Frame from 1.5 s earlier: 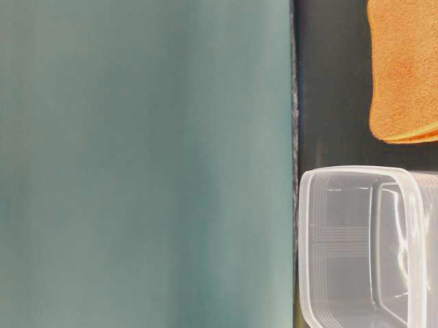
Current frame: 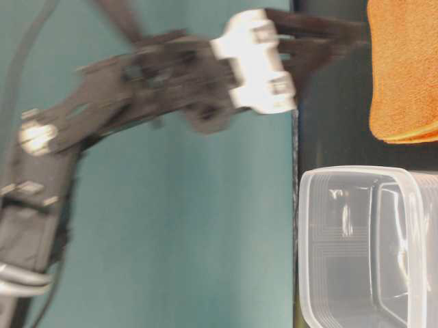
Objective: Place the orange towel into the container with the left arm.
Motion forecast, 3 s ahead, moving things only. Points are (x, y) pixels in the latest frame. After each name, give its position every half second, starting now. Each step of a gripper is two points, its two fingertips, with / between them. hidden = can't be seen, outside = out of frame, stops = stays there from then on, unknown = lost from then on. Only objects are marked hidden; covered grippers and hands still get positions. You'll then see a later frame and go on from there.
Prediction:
orange towel: (406, 70) (327, 82) (248, 94) (198, 130) (268, 246) (313, 257) (395, 258)
black robot gripper: (364, 25)/(367, 44) (290, 54)/(292, 67) (215, 82)/(217, 90) (169, 137)/(171, 141) (242, 279)/(245, 283) (269, 285)/(277, 295) (272, 261)/(302, 295)

